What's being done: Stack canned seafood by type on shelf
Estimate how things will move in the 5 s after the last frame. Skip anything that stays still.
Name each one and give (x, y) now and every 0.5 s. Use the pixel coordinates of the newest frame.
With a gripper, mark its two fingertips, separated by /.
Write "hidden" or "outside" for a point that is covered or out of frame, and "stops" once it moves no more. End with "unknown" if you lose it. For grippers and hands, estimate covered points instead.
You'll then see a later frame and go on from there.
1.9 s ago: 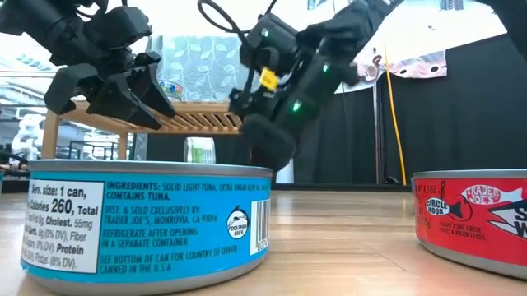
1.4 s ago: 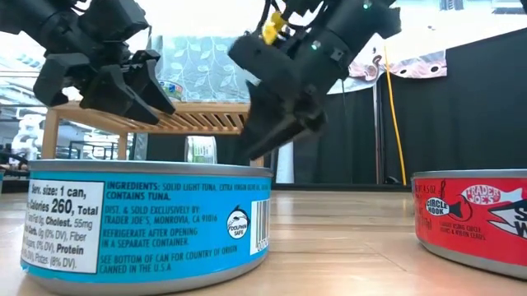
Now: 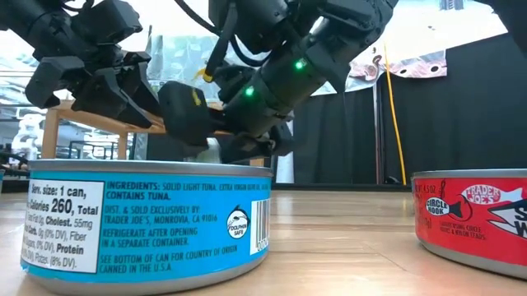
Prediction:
green and white can: (203, 166) (206, 166) (217, 141) (222, 132) (210, 90) (210, 90) (209, 72) hidden (183, 8) (177, 45) (172, 62)
robot's left gripper: (165, 115)/(149, 126) (167, 113)/(153, 121) (183, 80)/(166, 75) (192, 93)/(175, 88) (207, 104)/(191, 103) (207, 94)/(200, 94) (206, 74)/(198, 74) outside outside/(178, 5) (172, 41)/(175, 50) (168, 57)/(170, 65)
robot's right gripper: (180, 156)/(219, 161) (201, 171)/(213, 170) (199, 123)/(210, 124) (203, 114)/(212, 114) (191, 71)/(200, 76) (192, 70)/(201, 74) (208, 1)/(223, 17) outside outside/(348, 4) stops

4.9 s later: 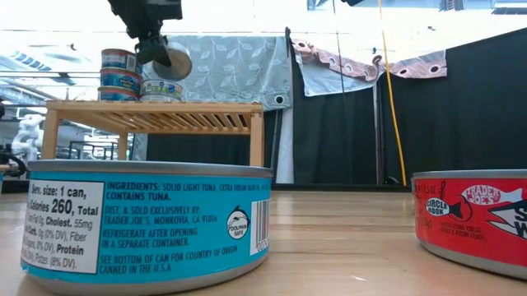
green and white can: (172, 62) (171, 65) (169, 68) (168, 70) (167, 70) (165, 72) (163, 76) stops
robot's left gripper: (167, 55)/(169, 63) (167, 55)/(169, 66) (168, 57)/(171, 68) (164, 55)/(170, 71) (163, 52)/(170, 66) (159, 62)/(166, 71) (161, 71)/(168, 77) (170, 52)/(179, 54) (161, 18)/outside outside outside
robot's right gripper: (341, 0)/(347, 5) (341, 1)/(347, 5) (341, 1)/(347, 5) (341, 1)/(347, 5) (341, 1)/(347, 5) (341, 1)/(347, 5) outside/(347, 4) outside/(347, 4) outside/(343, 4) outside (208, 28)/(211, 55)

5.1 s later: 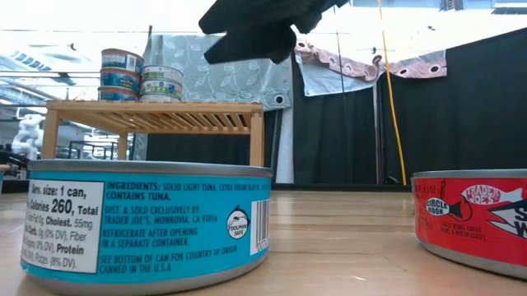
green and white can: hidden hidden hidden (8, 192) hidden hidden hidden (35, 150) (36, 151) (20, 149) (52, 115)
robot's left gripper: outside outside outside outside outside outside outside outside (52, 71)/outside (52, 119)/outside (91, 40)/(52, 35)
robot's right gripper: (206, 28)/(208, 57) outside/(188, 23) (182, 33)/(184, 47) (145, 72)/(146, 73) (145, 80)/(145, 80) (146, 81)/(146, 81) (146, 81)/(146, 81) (172, 103)/(172, 103) (251, 73)/(251, 73) (257, 74)/(257, 74) (262, 79)/(262, 79)

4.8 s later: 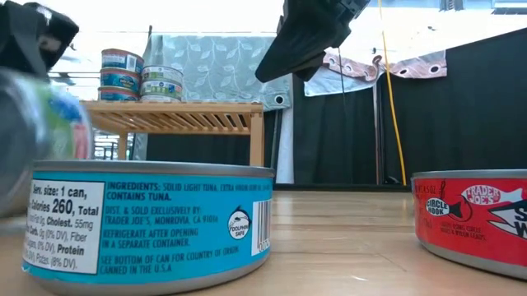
green and white can: (18, 146) (104, 68) (169, 12) (162, 41) (163, 54) (164, 58) stops
robot's left gripper: (48, 101)/outside outside outside/(172, 1) (168, 27)/(166, 36) (173, 46)/(170, 54) (175, 46)/(170, 59) (174, 44)/(170, 56) (176, 3)/outside (113, 26)/(65, 2) (22, 64)/outside outside
robot's right gripper: (260, 76)/(260, 76) (262, 84)/(262, 84) (265, 91)/(265, 91) (265, 91)/(265, 91) (264, 90)/(264, 90) (265, 91)/(265, 91) (265, 91)/(265, 91) (263, 90)/(263, 90) (232, 73)/(232, 73) (229, 97)/(229, 97) (240, 112)/(240, 112)

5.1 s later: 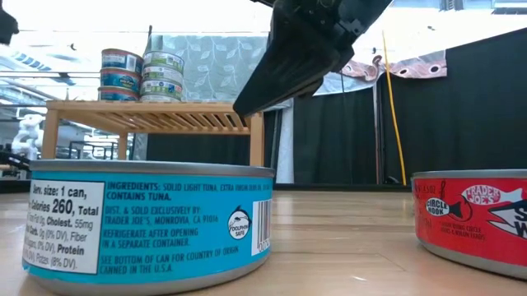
light blue tuna can: hidden hidden hidden (1, 164) (3, 174) (6, 183) (7, 187) (7, 187) (1, 157) hidden hidden
robot's left gripper: outside outside outside outside outside (12, 119)/(11, 119) outside outside outside outside outside
robot's right gripper: (239, 112)/(239, 112) (235, 110)/(235, 110) (237, 111)/(237, 111) (239, 113)/(239, 113) (241, 114)/(241, 114) (253, 120)/(253, 120) (258, 121)/(258, 121) stops

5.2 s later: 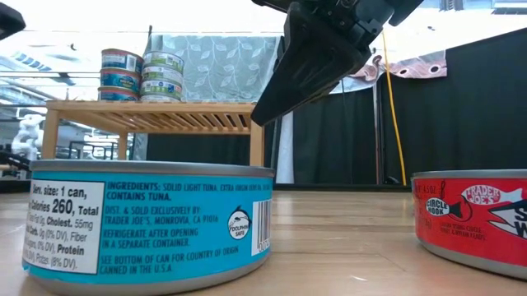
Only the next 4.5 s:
robot's left gripper: outside outside outside (100, 9)/outside outside outside outside outside outside (184, 4)/outside
robot's right gripper: (258, 120)/(258, 120) (258, 121)/(258, 121) (257, 121)/(257, 121) (241, 58)/(241, 58) outside outside outside outside outside outside

